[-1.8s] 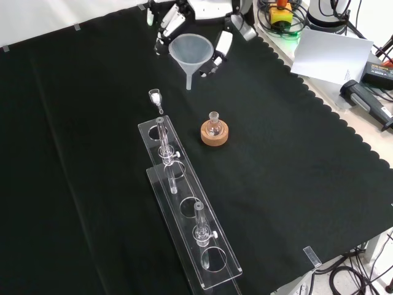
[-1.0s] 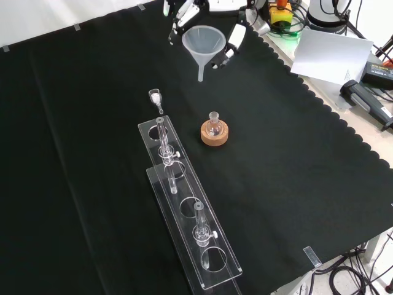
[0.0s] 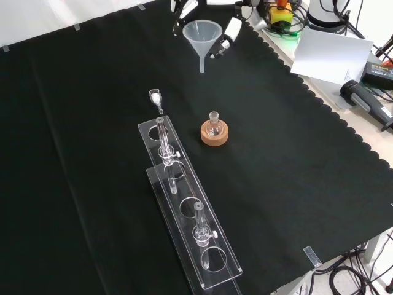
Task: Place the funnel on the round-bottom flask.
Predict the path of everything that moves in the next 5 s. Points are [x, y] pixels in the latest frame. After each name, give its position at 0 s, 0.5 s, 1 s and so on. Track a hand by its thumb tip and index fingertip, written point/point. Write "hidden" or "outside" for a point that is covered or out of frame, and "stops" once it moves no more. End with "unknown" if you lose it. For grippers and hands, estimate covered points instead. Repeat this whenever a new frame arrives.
translucent plastic funnel: [202, 39] [198, 52] [201, 59] [206, 66] [211, 74] [213, 81] [212, 85] [209, 86] [209, 86] stops
white and black robot hand: [212, 57]/[175, 34] [208, 68]/[172, 49] [212, 76]/[175, 57] [216, 84]/[180, 65] [222, 91]/[185, 73] [224, 97]/[188, 80] [222, 101]/[187, 84] [219, 102]/[185, 84] [219, 102]/[185, 85] stops

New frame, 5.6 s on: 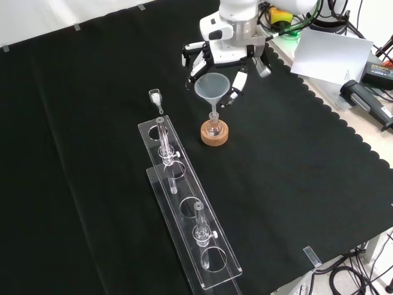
translucent plastic funnel: [212, 90] [214, 95] [212, 98] [212, 100] [212, 101] [212, 102] stops
white and black robot hand: [222, 106]/[188, 89] [223, 111]/[190, 93] [222, 114]/[188, 96] [221, 115]/[188, 97] [221, 117]/[188, 99] [222, 117]/[189, 99] [222, 117]/[190, 100] [224, 118]/[189, 100] [226, 119]/[186, 99] [228, 120]/[180, 96] [229, 116]/[176, 89]

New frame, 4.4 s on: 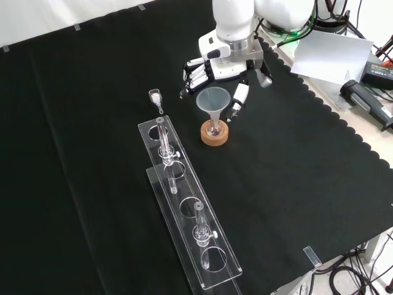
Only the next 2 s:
white and black robot hand: [228, 120]/[181, 97] [229, 117]/[177, 90] [228, 106]/[172, 76] [225, 87]/[167, 55] [223, 78]/[164, 45]

